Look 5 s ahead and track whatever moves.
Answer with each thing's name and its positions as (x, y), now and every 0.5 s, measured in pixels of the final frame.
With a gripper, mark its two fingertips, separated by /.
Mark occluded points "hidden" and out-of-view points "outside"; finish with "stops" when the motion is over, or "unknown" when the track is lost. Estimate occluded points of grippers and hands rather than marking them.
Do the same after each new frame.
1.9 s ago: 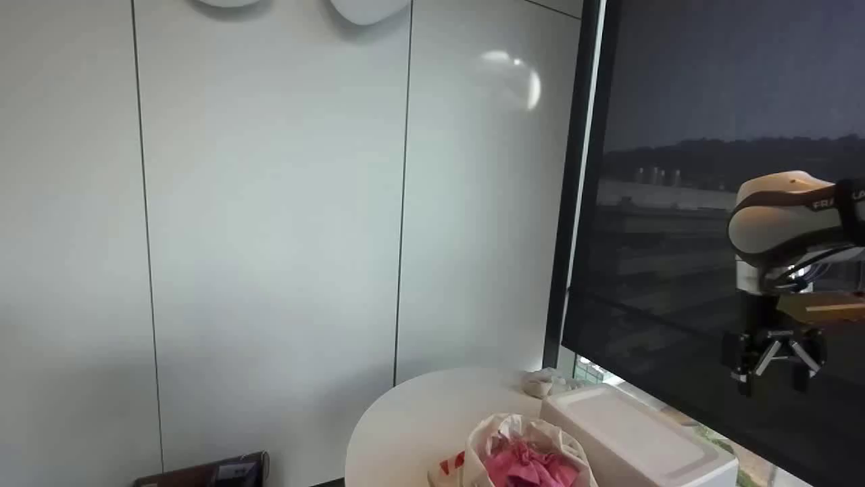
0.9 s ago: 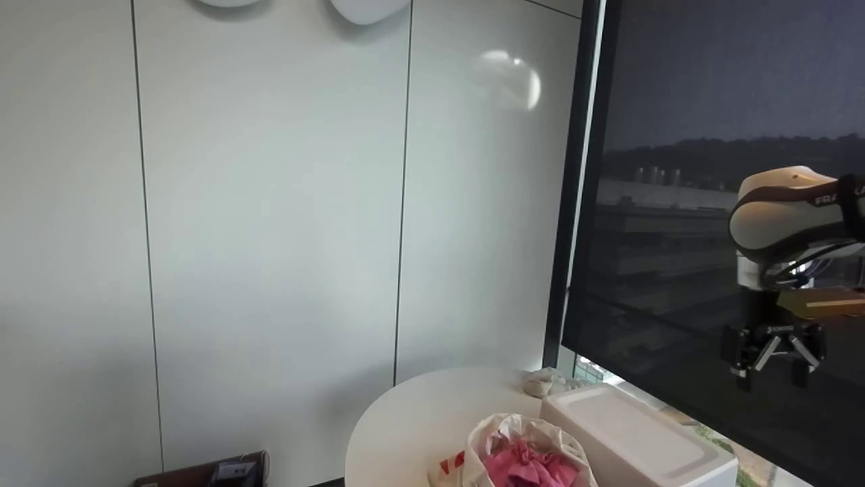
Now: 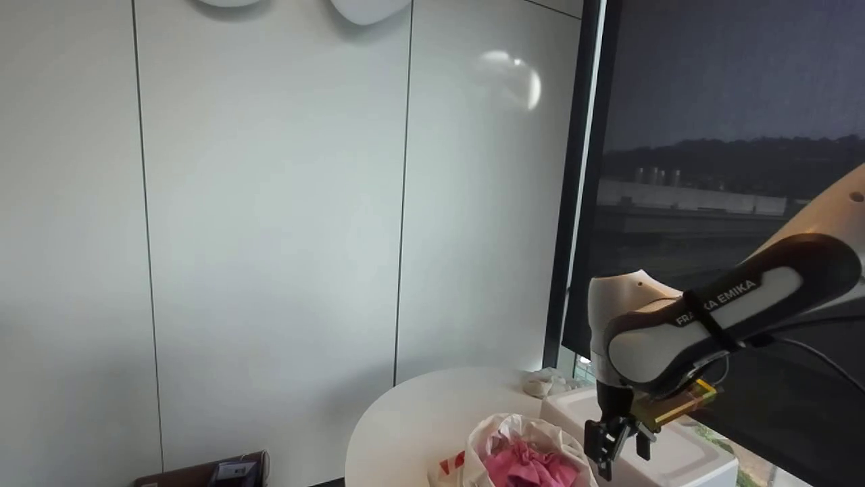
pink cloth: (530, 468) (530, 468) (530, 468) (528, 469) (539, 455) (569, 420) (599, 384) (626, 356) (622, 383) (620, 410) (626, 415)
gripper: (643, 455)/(609, 474) (593, 466)/outside (561, 462)/(528, 476) (564, 477)/(534, 485) (554, 485)/outside (573, 476)/(568, 476) (602, 387)/(598, 385) (650, 340)/(645, 339) (634, 376)/(629, 376) (631, 387)/(614, 386) (640, 393)/(603, 391)

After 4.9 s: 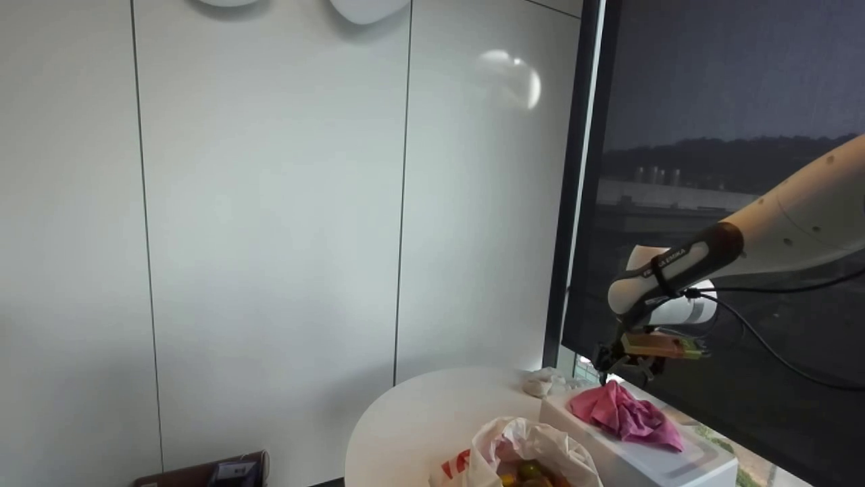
brown plush animal: (546, 483) (546, 483) (546, 483) (546, 483) (546, 483) (547, 479) (550, 443) (571, 384) (618, 363) (632, 383) (629, 393)
gripper: (641, 387)/(605, 384) (619, 464)/(583, 474) outside outside outside outside (559, 477)/(554, 479) (569, 385)/(564, 384) (631, 362)/(626, 361) (632, 388)/(627, 389) (630, 401)/(622, 401)

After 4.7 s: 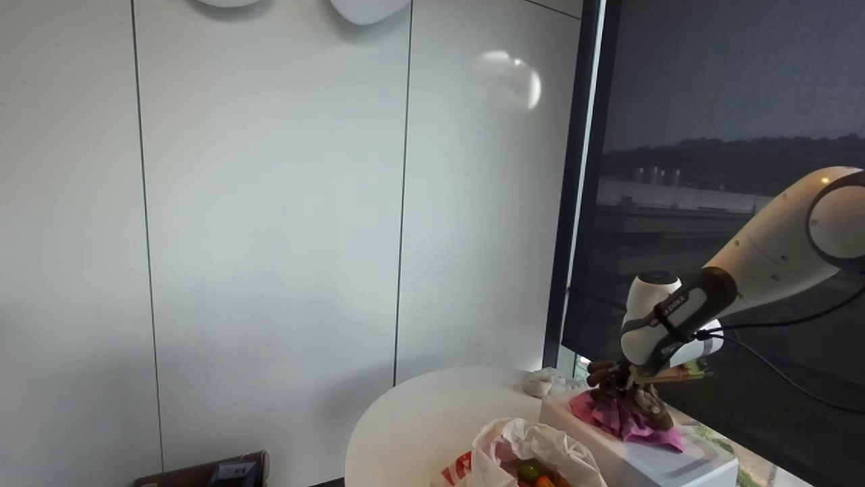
gripper: (631, 394)/(626, 394) (632, 401)/(615, 403) (647, 389)/(613, 393) (620, 415)/(588, 421) (609, 480)/outside outside outside outside outside outside (576, 393)/(572, 393)

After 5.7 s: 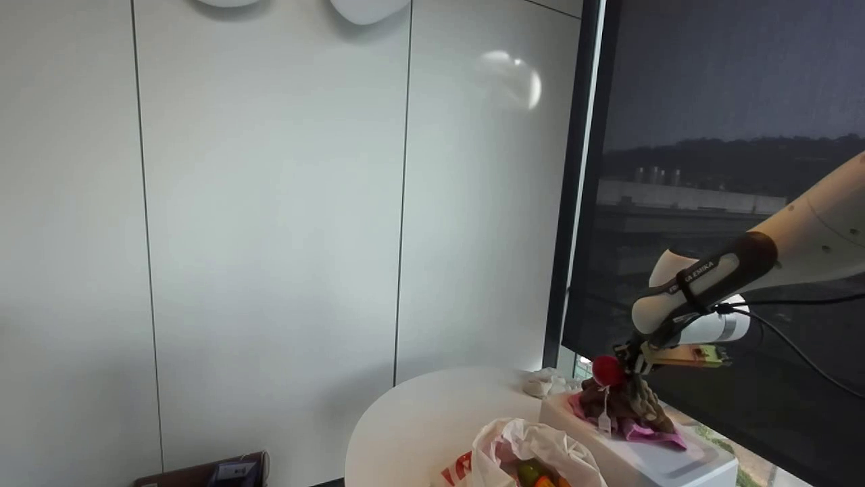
red plush radish with green leaves: (622, 379) (624, 394) (622, 403) (619, 411) (615, 419) (612, 426) stops
gripper: (634, 378)/(629, 378) (638, 405)/(633, 405) (637, 425)/(632, 425) (641, 424)/(618, 425) (649, 405)/(612, 405) (647, 413)/(609, 414) (612, 438)/(577, 446) (590, 458)/(561, 476) (584, 468)/(555, 486) (580, 485)/outside (560, 486)/outside

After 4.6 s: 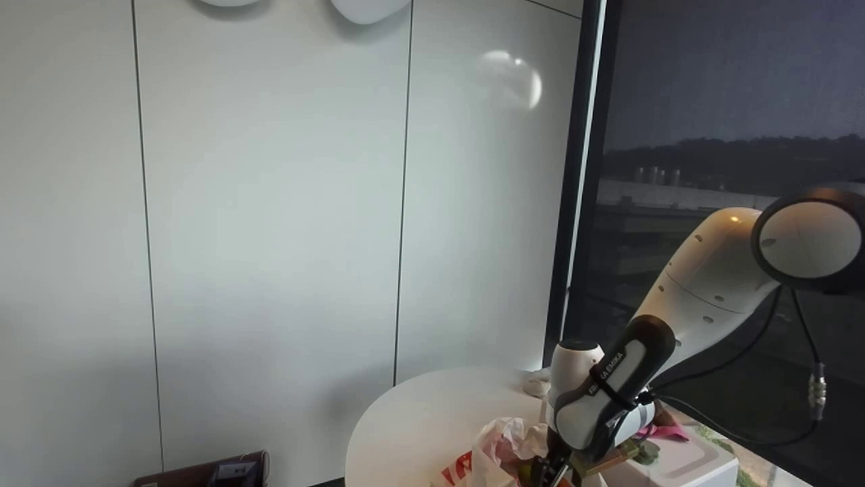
yellow tub with orange lid: hidden hidden hidden hidden hidden hidden hidden (622, 432) (656, 414) (651, 423) (642, 425)
gripper: (574, 485)/outside outside (554, 483)/outside (556, 485)/outside outside outside outside (615, 435)/(602, 442) (665, 407)/(650, 414) (661, 414)/(640, 422) (652, 407)/(620, 418)

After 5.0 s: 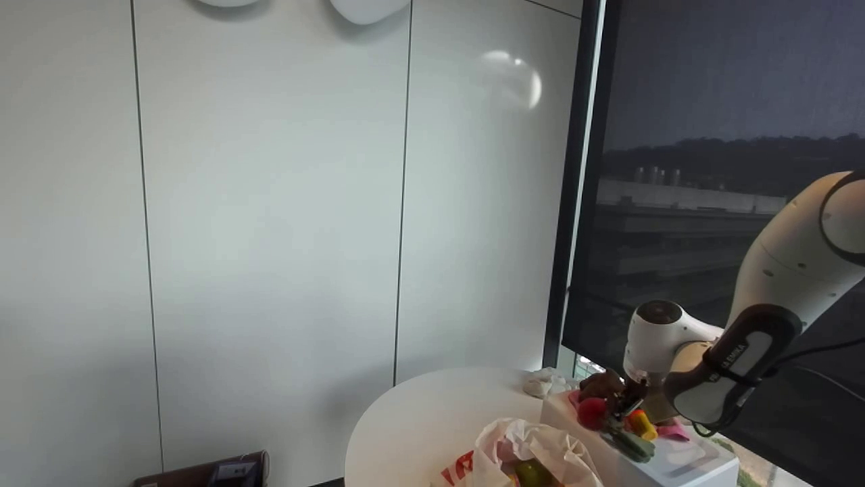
red plush radish with green leaves: (610, 426) (572, 455) (573, 456) hidden (576, 457) hidden hidden hidden (576, 457) stops
small yellow-green toy: hidden hidden hidden hidden hidden hidden hidden hidden hidden (585, 468) (612, 441)
gripper: (652, 407)/(620, 418) (609, 454)/(580, 471) (581, 472)/outside (558, 481)/outside (537, 472)/(507, 481) outside outside outside outside (571, 481)/outside (622, 434)/(605, 446)

